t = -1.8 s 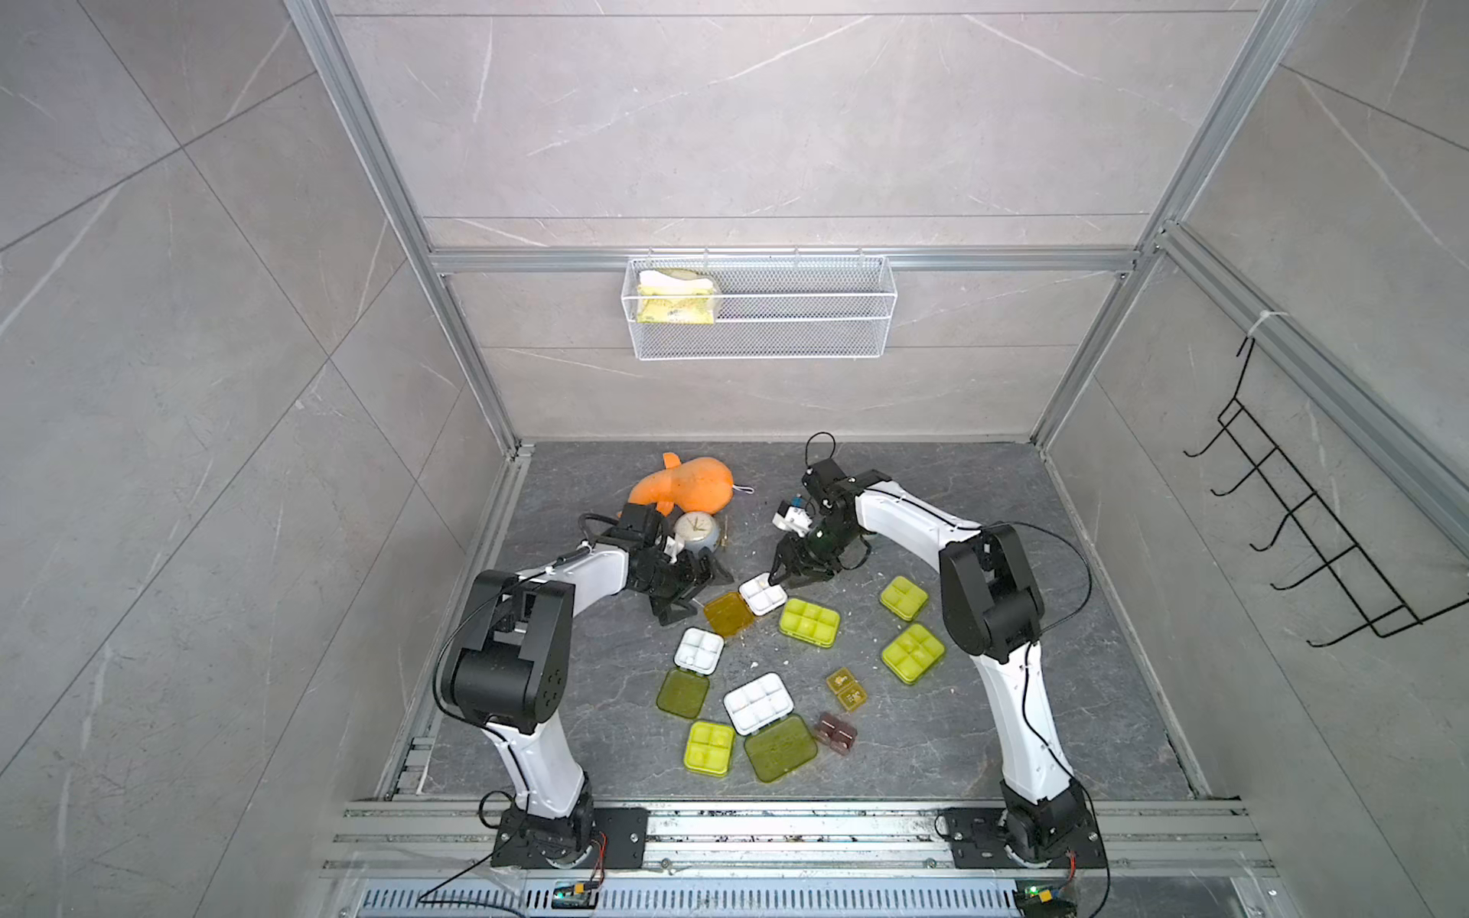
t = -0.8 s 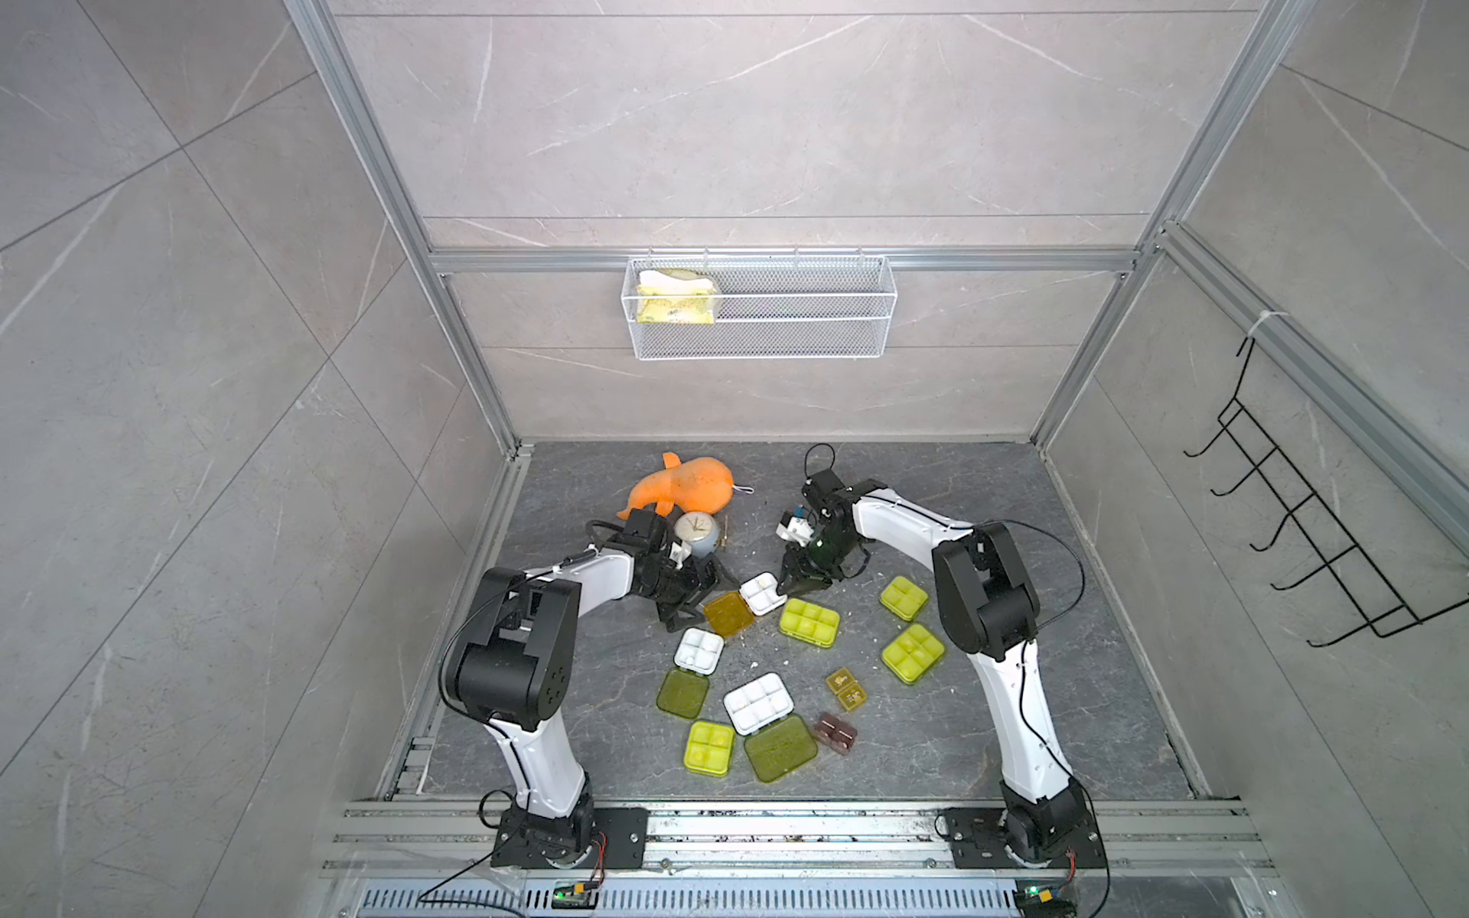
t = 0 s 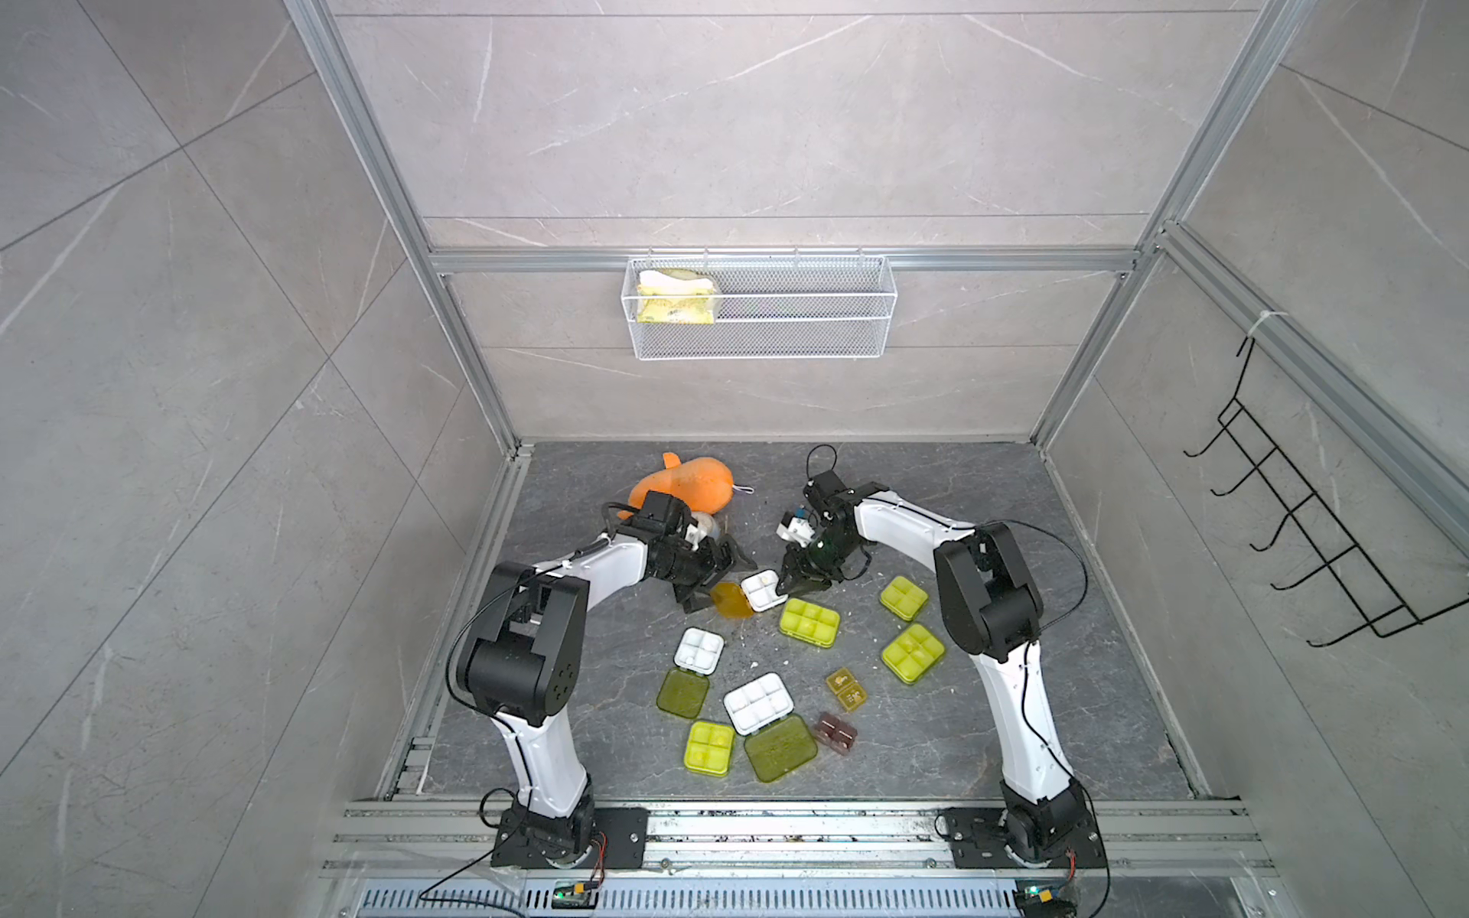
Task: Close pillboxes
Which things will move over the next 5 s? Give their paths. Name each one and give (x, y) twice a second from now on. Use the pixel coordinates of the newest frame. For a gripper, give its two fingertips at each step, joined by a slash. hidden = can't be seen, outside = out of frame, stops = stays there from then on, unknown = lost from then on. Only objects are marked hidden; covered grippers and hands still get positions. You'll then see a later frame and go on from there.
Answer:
robot's left gripper: (725, 598)/(757, 568) (747, 571)/(780, 542) (750, 565)/(783, 536) (750, 568)/(782, 539) (748, 567)/(781, 539) (742, 581)/(776, 551) (737, 596)/(770, 565) (737, 594)/(770, 564) (739, 592)/(768, 566) (739, 598)/(764, 574) (739, 602)/(763, 579)
robot's right gripper: (777, 594)/(789, 595) (777, 594)/(789, 596) (789, 594)/(804, 596) (798, 586)/(817, 589) (799, 574)/(823, 578) (787, 547)/(822, 565) (785, 547)/(817, 565) (786, 554)/(817, 573) (778, 569)/(807, 587) (776, 580)/(804, 595) (779, 583)/(804, 596)

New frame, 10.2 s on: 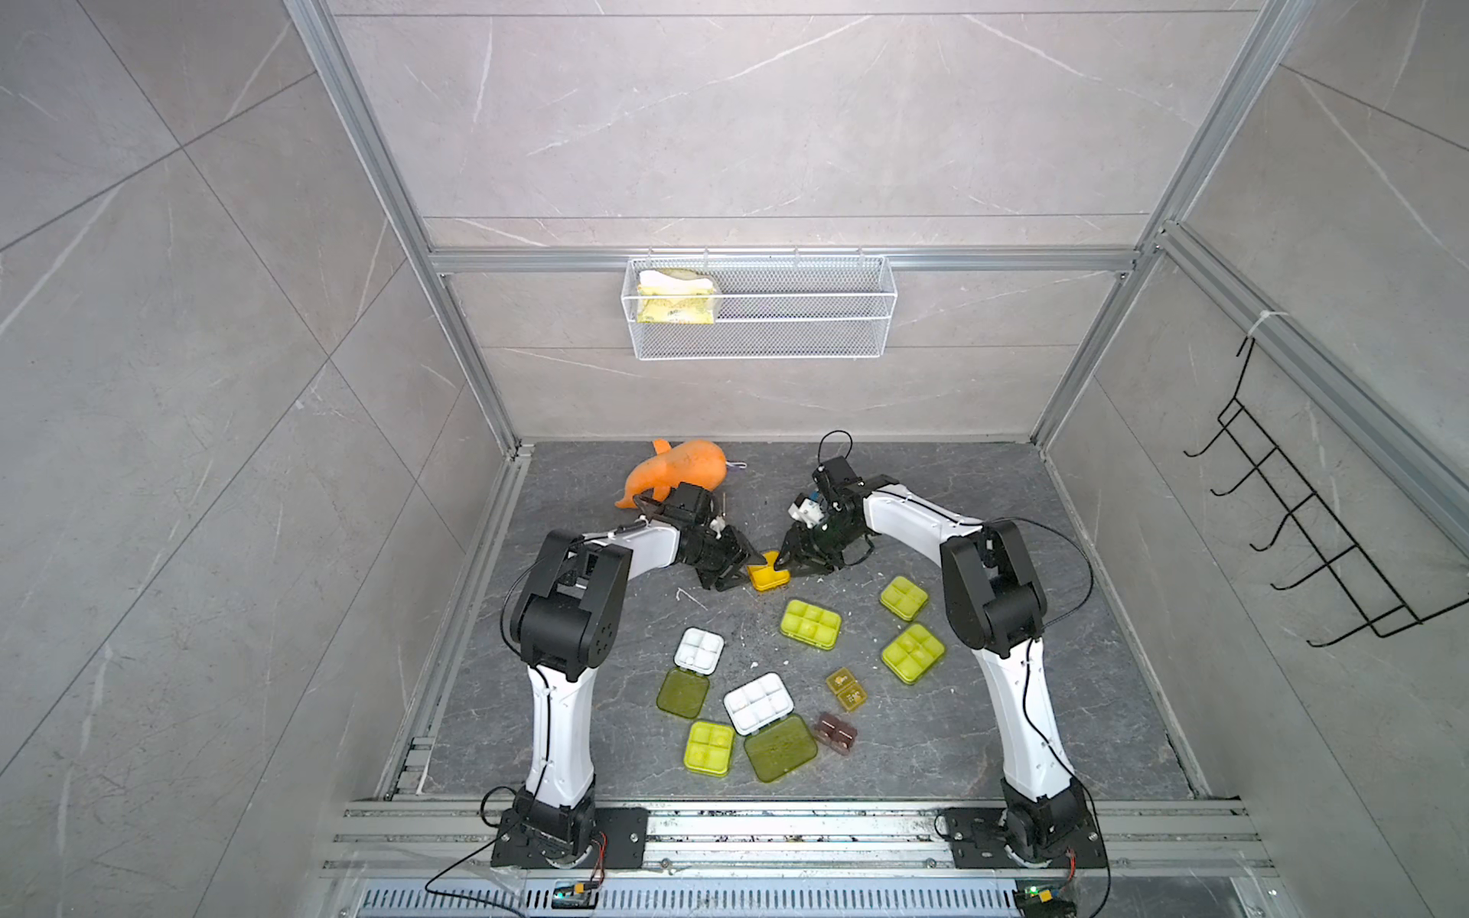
robot's left gripper: (751, 580)/(767, 563) (733, 597)/(759, 573) (724, 599)/(753, 573) (705, 623)/(735, 592) (682, 649)/(707, 607) (673, 689)/(697, 645) (677, 702)/(702, 655) (677, 710)/(704, 662) (673, 724)/(700, 675) stops
robot's right gripper: (775, 568)/(792, 574) (778, 560)/(800, 567) (791, 575)/(814, 584) (762, 603)/(791, 610) (750, 595)/(779, 603) (738, 590)/(769, 597) (730, 603)/(762, 609) (718, 629)/(751, 633) (699, 636)/(732, 640) (690, 631)/(723, 635) (686, 632)/(720, 635)

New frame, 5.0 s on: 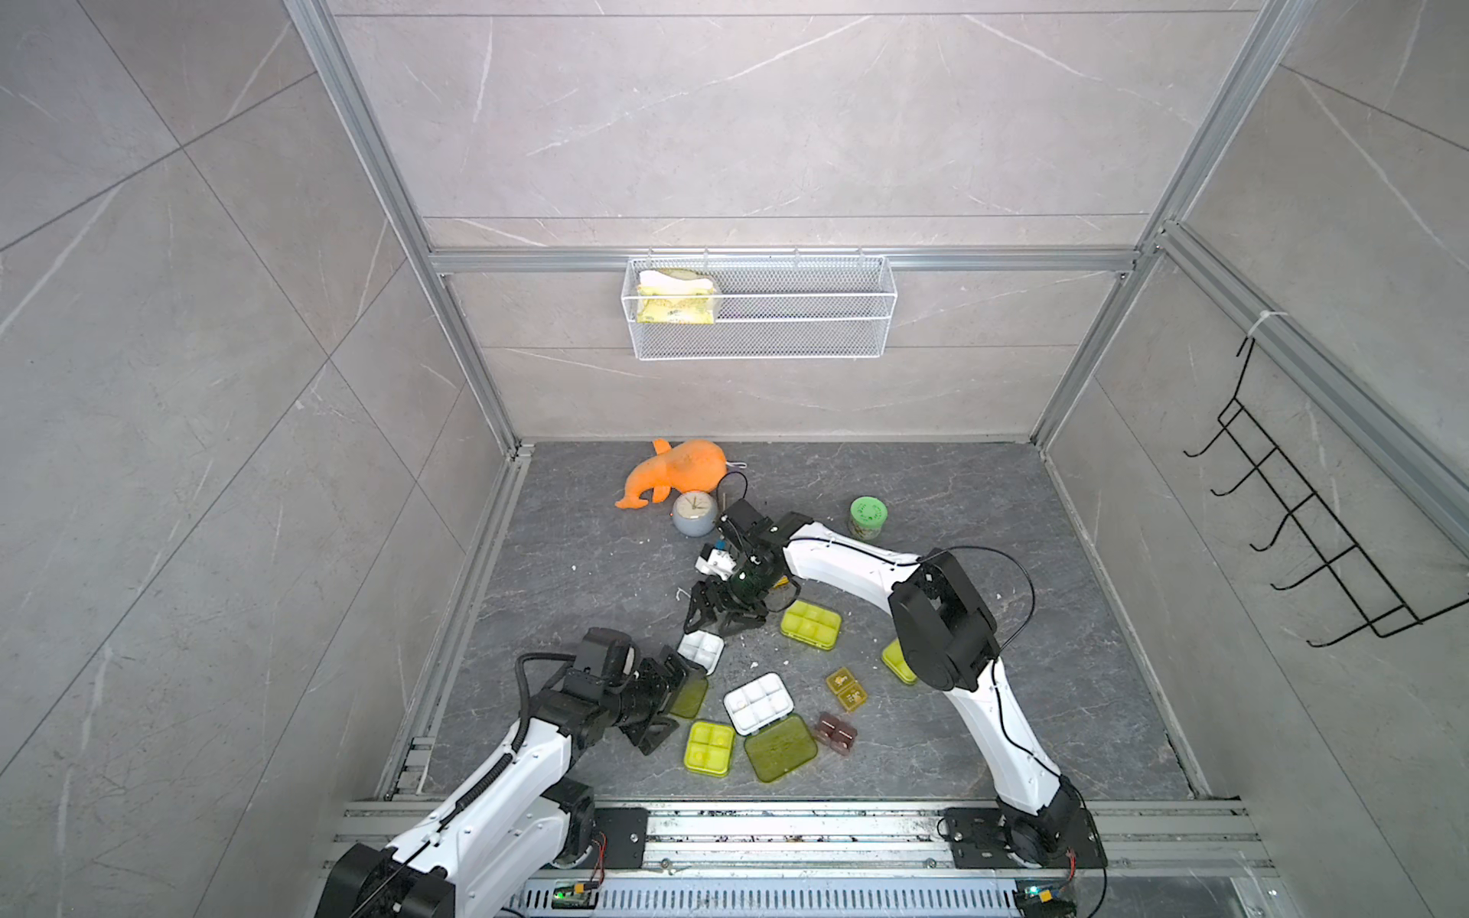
robot's left gripper: (676, 722)/(703, 672) (672, 712)/(700, 662) (669, 699)/(699, 650) (674, 671)/(705, 624) (679, 659)/(712, 614) (689, 645)/(724, 602) (693, 642)/(727, 599) (685, 624)/(718, 582) (672, 664)/(702, 620) (677, 680)/(700, 638) (676, 675)/(696, 641)
robot's right gripper: (686, 632)/(720, 635) (693, 643)/(728, 646) (699, 649)/(734, 651) (697, 645)/(731, 648) (698, 638)/(732, 641) (711, 624)/(745, 627) (714, 621)/(749, 624) (710, 629)/(745, 631) (706, 628)/(740, 629) (717, 646)/(749, 647) (713, 643)/(739, 644)

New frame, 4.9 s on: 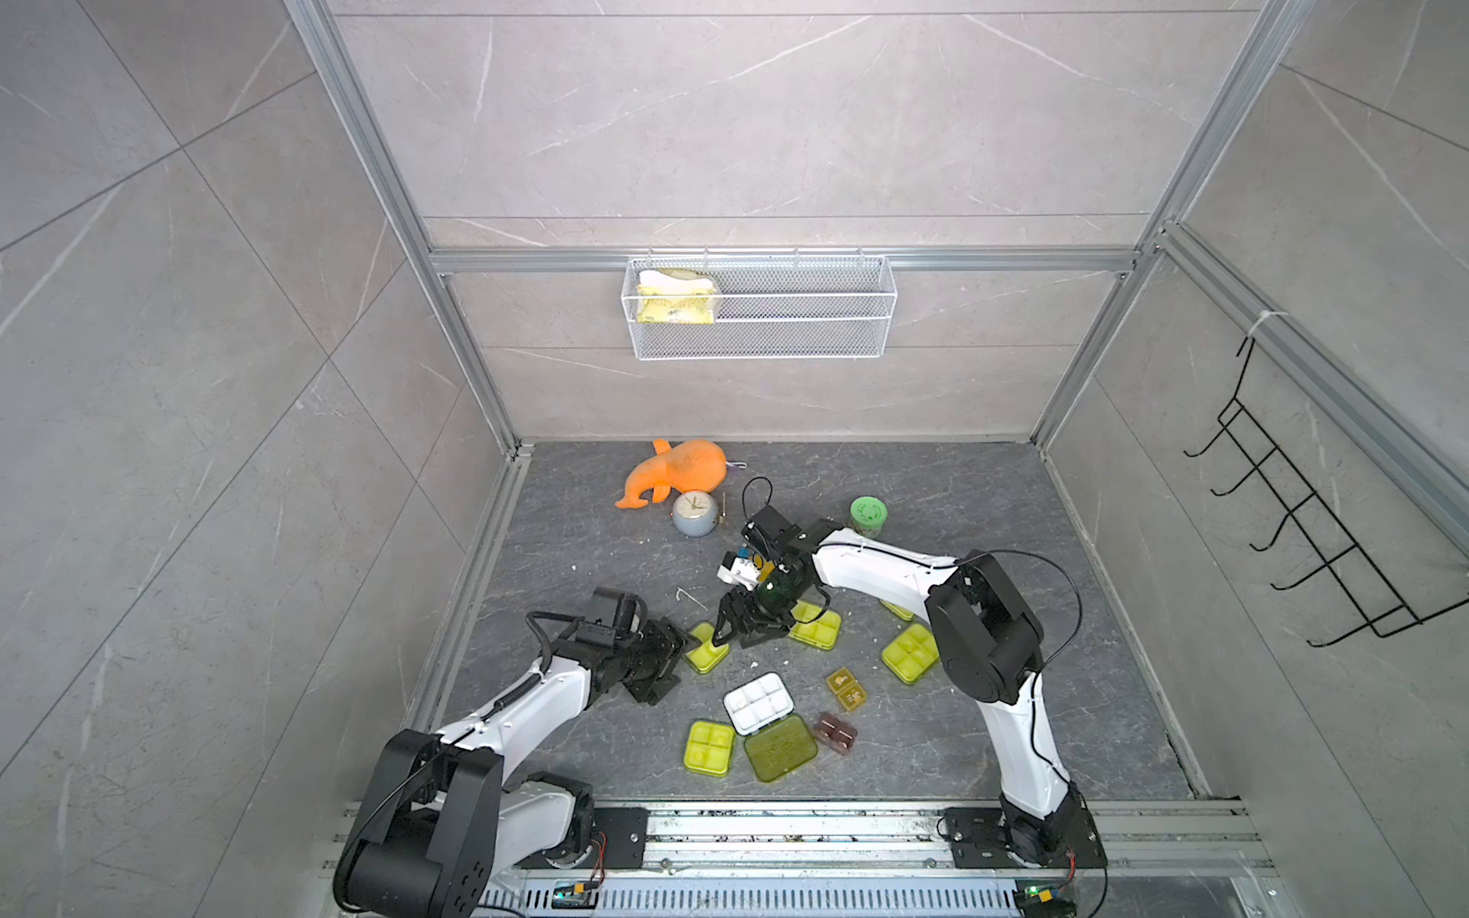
small white pillbox with green lid: (705, 647) (705, 647) (705, 647) (707, 647) (707, 647) (705, 649) (706, 649) (708, 649) (709, 647) (704, 626) (693, 595)
robot's left gripper: (679, 677)/(698, 643) (676, 669)/(693, 638) (683, 664)/(695, 640) (688, 663)/(700, 643) (689, 662)/(699, 644) (687, 662)/(696, 644) (685, 658)/(693, 643) (686, 656)/(694, 642) (683, 667)/(693, 650) (673, 660)/(685, 634) (679, 624)/(684, 600)
robot's right gripper: (715, 644)/(741, 646) (711, 637)/(736, 639) (707, 635)/(730, 637) (706, 634)/(725, 637) (712, 634)/(725, 635) (703, 638)/(725, 642) (704, 644)/(722, 652) (697, 654)/(711, 660) (700, 651)/(710, 654) (695, 629)/(704, 634) (680, 589)/(685, 597)

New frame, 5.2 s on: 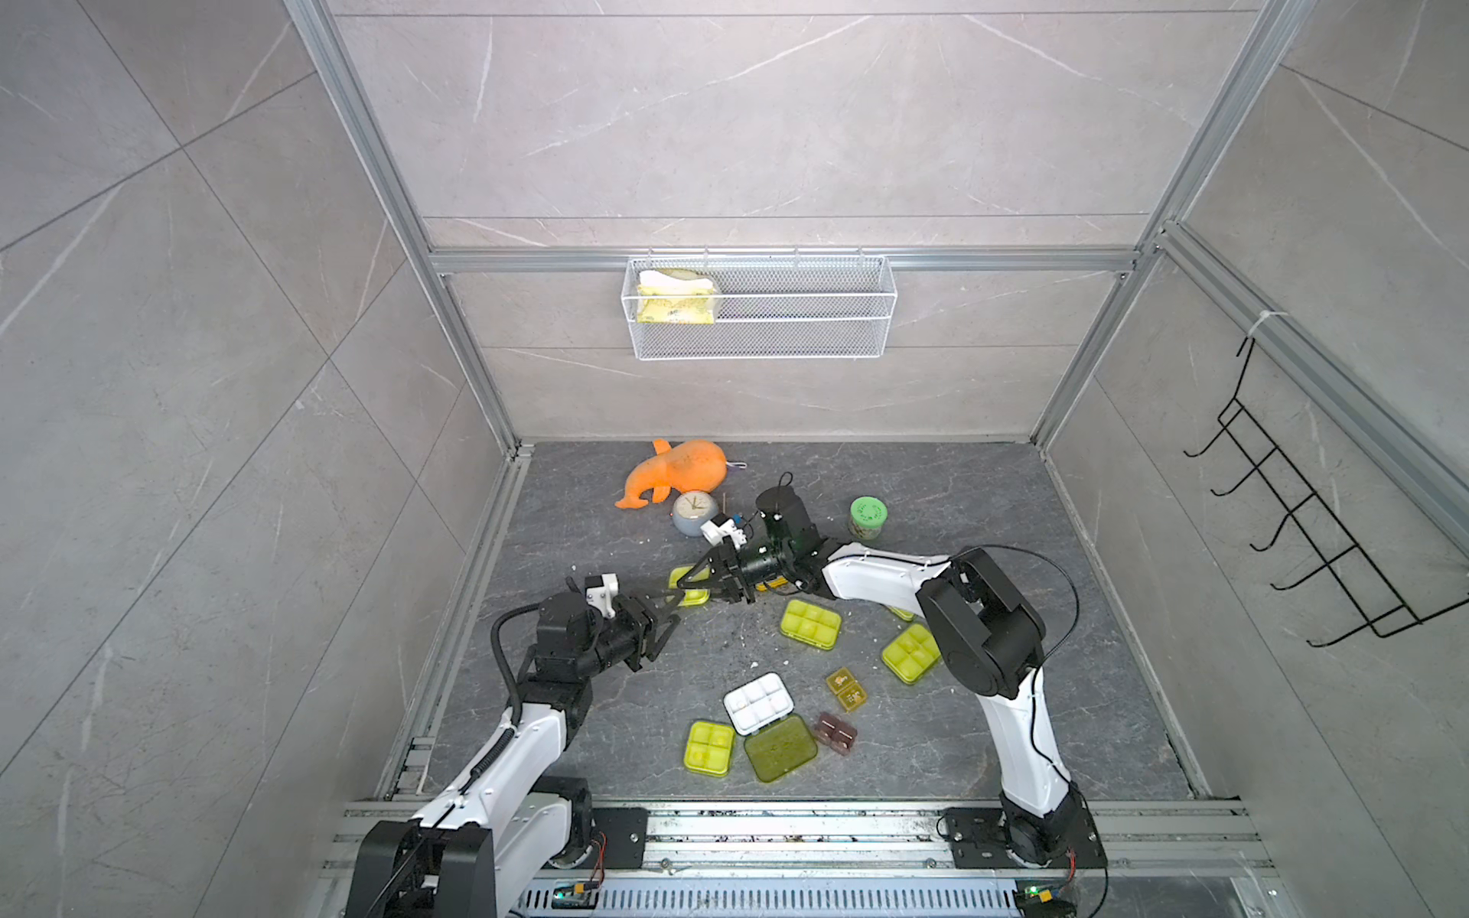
small white pillbox with green lid: (689, 585) (693, 578) (705, 604) stops
robot's left gripper: (679, 616)/(682, 593) (674, 621)/(679, 597) (662, 649)/(671, 624) (659, 661)/(668, 635) (658, 669)/(668, 642) (660, 675)/(669, 646) (664, 674)/(674, 642) (670, 678)/(681, 644) (694, 691)/(711, 659) (710, 682)/(730, 651) (718, 677)/(739, 647)
robot's right gripper: (678, 586)/(683, 594) (682, 581)/(690, 587) (695, 605)/(705, 608) (700, 613)/(715, 617) (706, 618)/(733, 622) (713, 613)/(745, 617) (715, 597)/(747, 600) (747, 629)/(782, 631) (774, 660)/(814, 661) (772, 725)/(815, 717) (760, 768)/(804, 754)

